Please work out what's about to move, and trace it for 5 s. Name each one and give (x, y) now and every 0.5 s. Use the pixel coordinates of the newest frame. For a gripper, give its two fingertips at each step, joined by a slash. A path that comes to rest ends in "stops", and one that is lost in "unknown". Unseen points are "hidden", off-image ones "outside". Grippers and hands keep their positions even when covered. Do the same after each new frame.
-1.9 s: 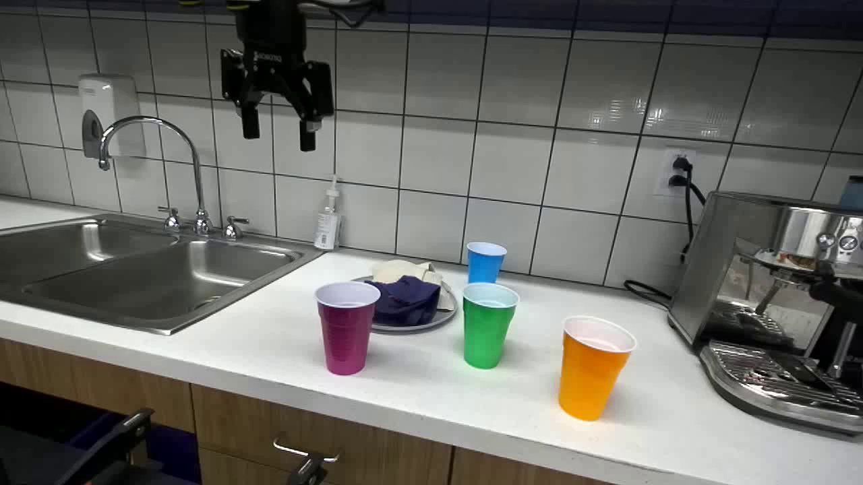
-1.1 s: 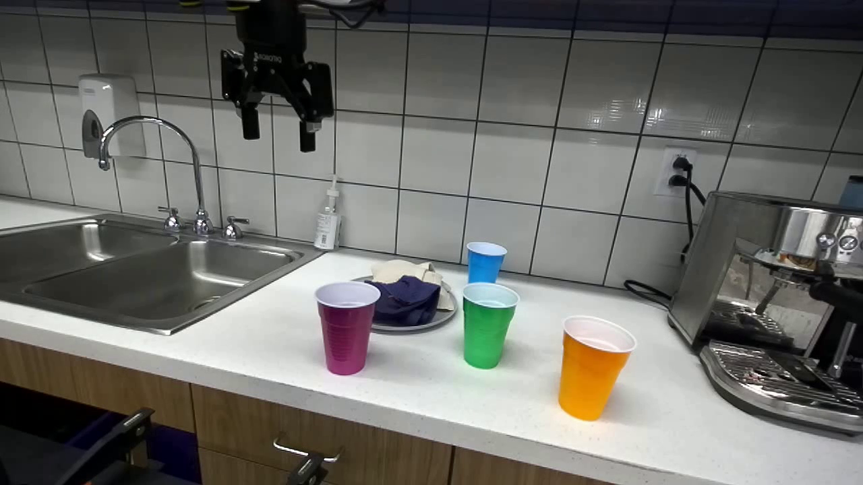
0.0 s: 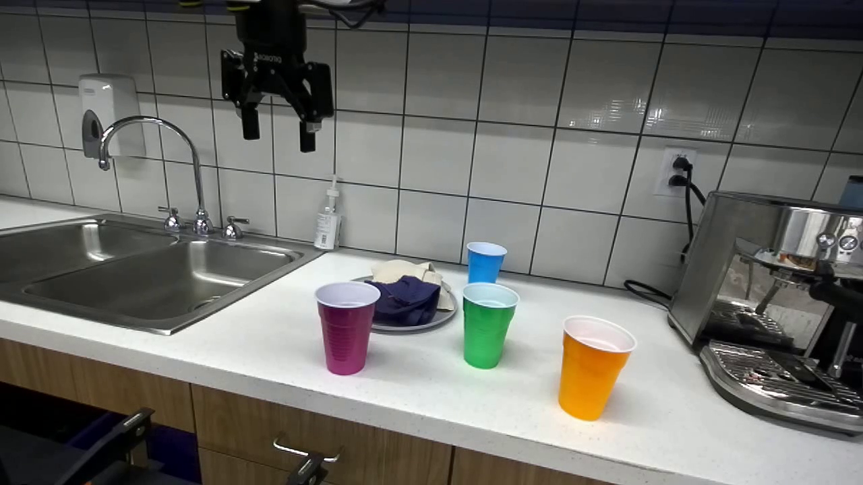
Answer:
gripper: (309, 150)/(255, 140) (305, 172)/(250, 161) (326, 195)/(273, 187) (355, 216)/(306, 209) (385, 234)/(341, 229) (410, 257)/(369, 252) (419, 280)/(381, 275) (427, 295)/(389, 291) (435, 303)/(397, 299) (427, 312)/(390, 306) (420, 317)/(395, 313)

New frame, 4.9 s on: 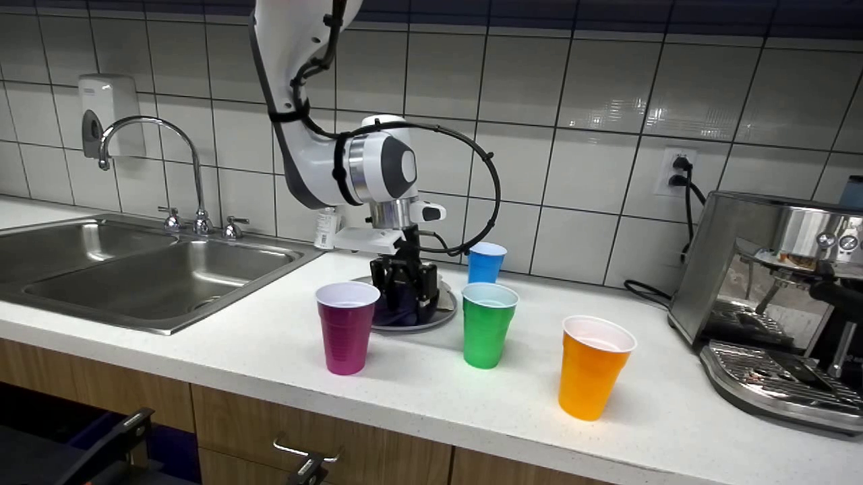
navy blue cloth: (403, 302) (403, 302) (403, 299) (403, 289) (397, 271) (376, 253) (344, 241) (305, 241) (270, 252) (264, 274) (260, 295)
gripper: (422, 317)/(394, 312) (409, 317)/(403, 316) (408, 313)/(405, 312) (412, 280)/(409, 279) (401, 247)/(398, 246) (368, 219)/(365, 219) (337, 196)/(334, 195) (301, 198)/(297, 197) (268, 206)/(264, 205) (257, 231)/(253, 230) (259, 263)/(254, 263)

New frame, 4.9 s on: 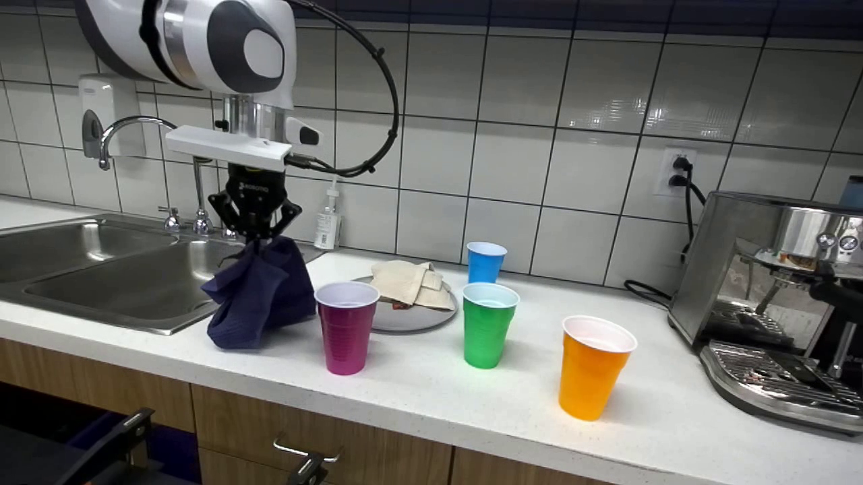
navy blue cloth: (260, 294) (259, 306) (258, 318) (258, 327) stops
gripper: (258, 258)/(253, 258) (267, 285)/(263, 285) (278, 287)/(266, 286) (298, 270)/(258, 268) (323, 253)/(277, 249) (355, 243)/(315, 236) (375, 243)/(339, 232) (374, 244)/(340, 233) (361, 262)/(340, 248) (368, 267)/(355, 254) (386, 270)/(376, 256)

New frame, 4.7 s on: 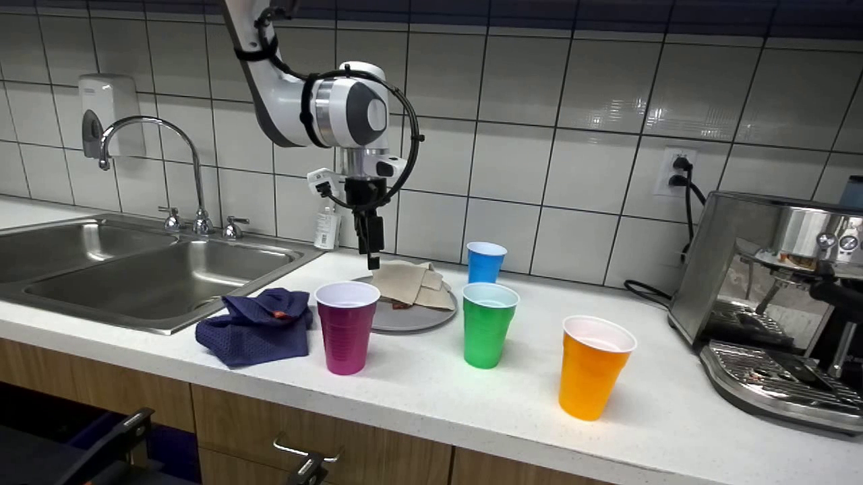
beige cloth: (411, 284) (411, 284) (411, 284) (411, 284) (411, 285) (411, 286) (411, 286) (409, 282) (408, 278) (399, 271) (383, 261)
gripper: (375, 269)/(363, 255) (390, 271)/(381, 257) (401, 283)/(394, 269) (407, 288)/(400, 273) (409, 290)/(402, 275) (410, 296)/(403, 282) (408, 293)/(405, 286) (407, 290)/(406, 287) (407, 283)/(406, 281) (396, 271)/(394, 269) (379, 260)/(378, 258)

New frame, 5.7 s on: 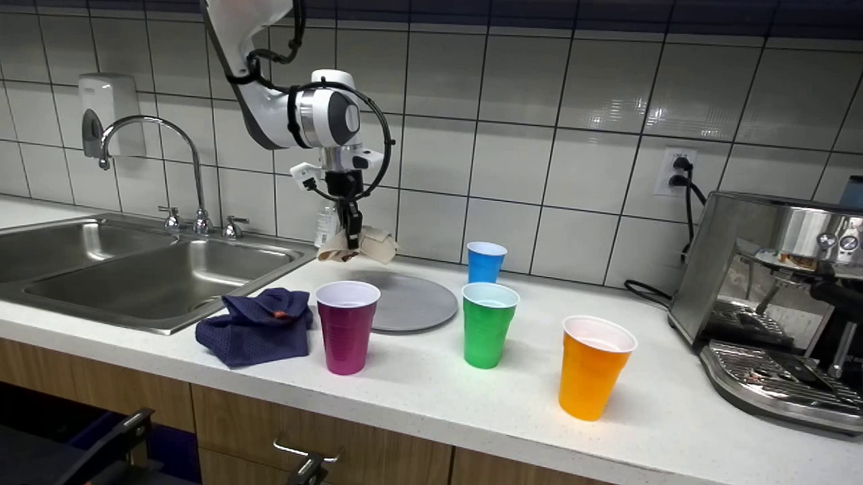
beige cloth: (357, 245) (347, 249) (344, 265) (342, 269) stops
gripper: (354, 248)/(352, 246) (344, 251)/(342, 249) (339, 266)/(337, 264) (339, 268)/(333, 264) (348, 263)/(333, 256) (361, 252)/(347, 245) (383, 251)/(371, 244) (402, 250)/(397, 242) (416, 252)/(419, 242) (432, 249)/(438, 239) (446, 248)/(455, 237)

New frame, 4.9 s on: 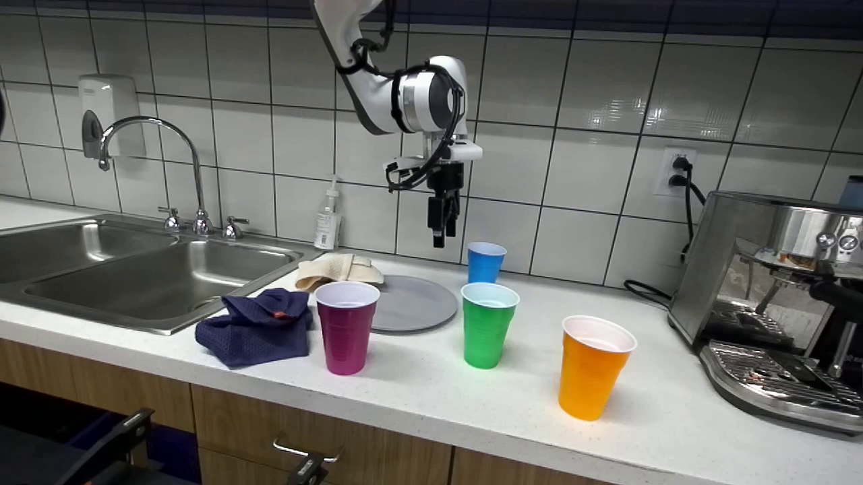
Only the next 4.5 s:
gripper: (441, 248)/(450, 238) (456, 249)/(467, 238) (461, 253)/(472, 242) (461, 253)/(472, 242) (463, 257)/(474, 246) (469, 260)/(481, 248) (471, 266)/(484, 255) (471, 270)/(485, 259) (476, 272)/(483, 265) (481, 268)/(482, 267)

